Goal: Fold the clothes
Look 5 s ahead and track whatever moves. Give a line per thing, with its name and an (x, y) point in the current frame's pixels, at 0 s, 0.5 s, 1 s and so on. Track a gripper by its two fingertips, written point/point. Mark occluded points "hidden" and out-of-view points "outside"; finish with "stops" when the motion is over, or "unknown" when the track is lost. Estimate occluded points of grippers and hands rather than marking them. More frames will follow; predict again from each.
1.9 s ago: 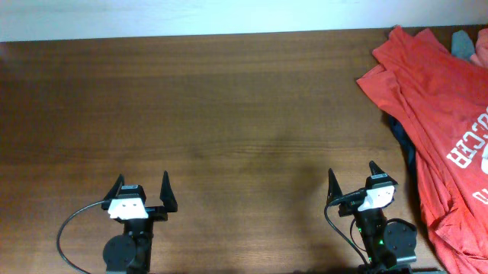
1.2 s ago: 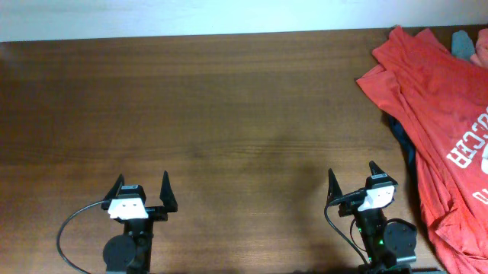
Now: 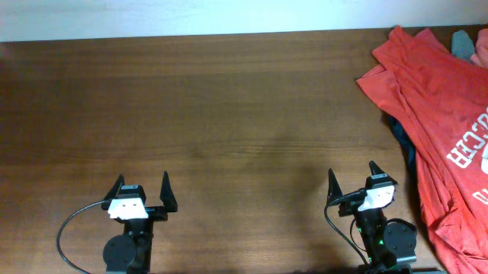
robot's left gripper: (123, 176)/(164, 172) (123, 176)/(164, 172) (123, 175)/(164, 172) (123, 175)/(164, 172) (118, 172)/(162, 170) (114, 158)/(160, 156) stops
robot's right gripper: (330, 170)/(369, 162) (330, 170)/(369, 162) (330, 170)/(369, 162) (331, 170)/(370, 163) (354, 171)/(397, 172) (364, 161)/(410, 166) (427, 182)/(470, 207) (445, 201)/(475, 229) (446, 205)/(471, 229) (447, 208)/(465, 225) (453, 205)/(453, 205)

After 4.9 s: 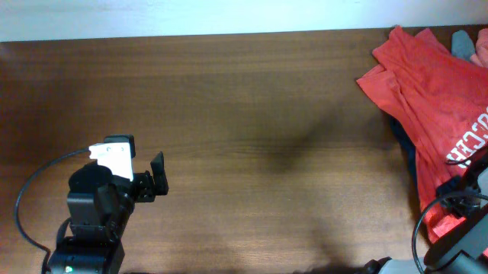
red soccer T-shirt: (448, 128) (439, 124) (415, 115) (383, 111) (350, 118) (316, 126) (316, 126) (316, 126) (310, 126) (228, 124) (208, 123)
robot's left gripper: (114, 157)/(160, 155) (114, 157)/(160, 155) (114, 157)/(160, 155) (114, 157)/(159, 155) (114, 157)/(159, 155) (116, 156)/(161, 154) (155, 150)/(191, 151) (194, 150)/(225, 154) (201, 153)/(201, 153) (89, 109)/(127, 98) (165, 153)/(199, 148)
robot's right gripper: (452, 214)/(452, 214) (418, 152)/(418, 152) (319, 128)/(319, 128) (248, 117)/(248, 117) (208, 120)/(208, 120) (211, 100)/(245, 87) (295, 106)/(335, 101) (310, 112)/(351, 109) (311, 115)/(352, 112) (312, 119)/(353, 115) (313, 120)/(354, 116)

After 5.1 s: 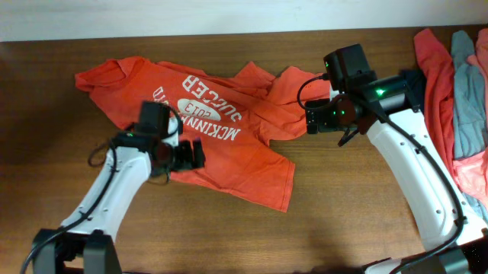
red soccer T-shirt: (208, 123) (208, 123) (206, 125) (196, 128) (191, 130) (191, 130) (191, 130) (184, 135) (184, 135) (184, 135) (187, 128)
robot's left gripper: (169, 165)/(203, 158) (170, 177)/(202, 166) (180, 176)/(180, 176) (96, 163)/(117, 145) (127, 200)/(158, 177) (140, 201)/(162, 186) (153, 194)/(153, 194) (103, 198)/(103, 198) stops
robot's right gripper: (313, 120)/(354, 116) (313, 121)/(355, 117) (314, 121)/(355, 117) (314, 121)/(355, 117) (314, 123)/(355, 119) (315, 126)/(356, 121) (315, 126)/(356, 120) (313, 121)/(352, 117) (305, 142)/(336, 138) (300, 145)/(325, 142) (312, 147)/(312, 147)

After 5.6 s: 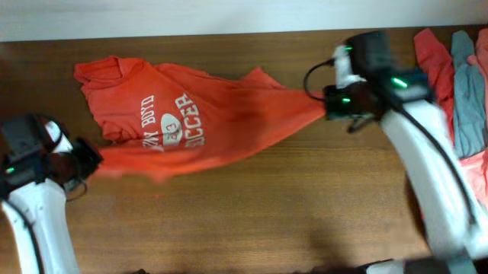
red soccer T-shirt: (191, 119) (207, 141) (224, 163) (232, 154) (234, 125) (236, 95) (238, 116) (238, 123) (236, 126) (236, 114) (236, 108)
robot's left gripper: (96, 163)/(96, 163) (51, 124)/(51, 124) (63, 110)/(63, 110) (104, 31)/(104, 31) (62, 5)/(62, 5) (133, 134)/(133, 134) (141, 179)/(141, 179) (136, 191)/(136, 191) (136, 180)/(136, 180) (135, 142)/(135, 142) (134, 129)/(134, 129)
robot's right gripper: (332, 104)/(333, 104) (406, 102)/(407, 101) (407, 87)/(408, 87) (359, 49)/(359, 49) (402, 27)/(403, 27) (374, 114)/(374, 114) (368, 163)/(369, 163) (369, 174)/(370, 174) (362, 168)/(363, 168) (355, 128)/(356, 128) (350, 115)/(356, 115)

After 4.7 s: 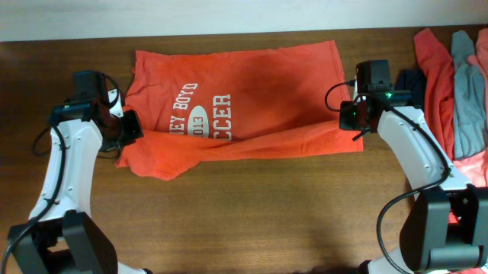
red soccer T-shirt: (236, 109) (236, 107) (236, 105) (236, 104) (236, 104) (236, 102) (235, 100) (235, 100) (233, 106) (231, 113) (229, 120)
robot's left gripper: (134, 137)/(134, 137) (135, 127)/(135, 127) (136, 116)/(136, 116) (136, 115)/(136, 115) (136, 116)/(136, 116) (134, 112)/(134, 112) (130, 126)/(145, 120) (133, 142)/(150, 135) (135, 146)/(153, 139) (134, 157)/(152, 151) (122, 179)/(138, 171)
robot's right gripper: (353, 119)/(356, 119) (348, 113)/(354, 113) (349, 100)/(354, 101) (351, 117)/(363, 117) (348, 128)/(349, 128) (349, 105)/(350, 105) (349, 110)/(361, 112) (348, 118)/(357, 119) (341, 127)/(351, 128) (343, 146)/(352, 146) (349, 157)/(351, 157)

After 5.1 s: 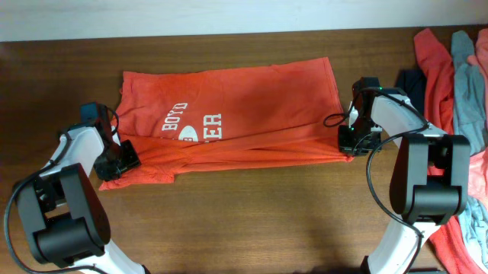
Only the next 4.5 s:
red soccer T-shirt: (229, 122) (231, 130) (233, 138) stops
robot's left gripper: (121, 179)/(138, 171) (121, 190)/(137, 181) (121, 188)/(139, 179) (120, 171)/(145, 162) (107, 150)/(133, 141) (114, 157)/(138, 149) (119, 156)/(133, 152) (123, 155)/(129, 153) (120, 155)/(130, 152) (126, 156)/(126, 156)
robot's right gripper: (349, 157)/(350, 157) (354, 188)/(354, 188) (350, 184)/(359, 185) (352, 161)/(371, 163) stops

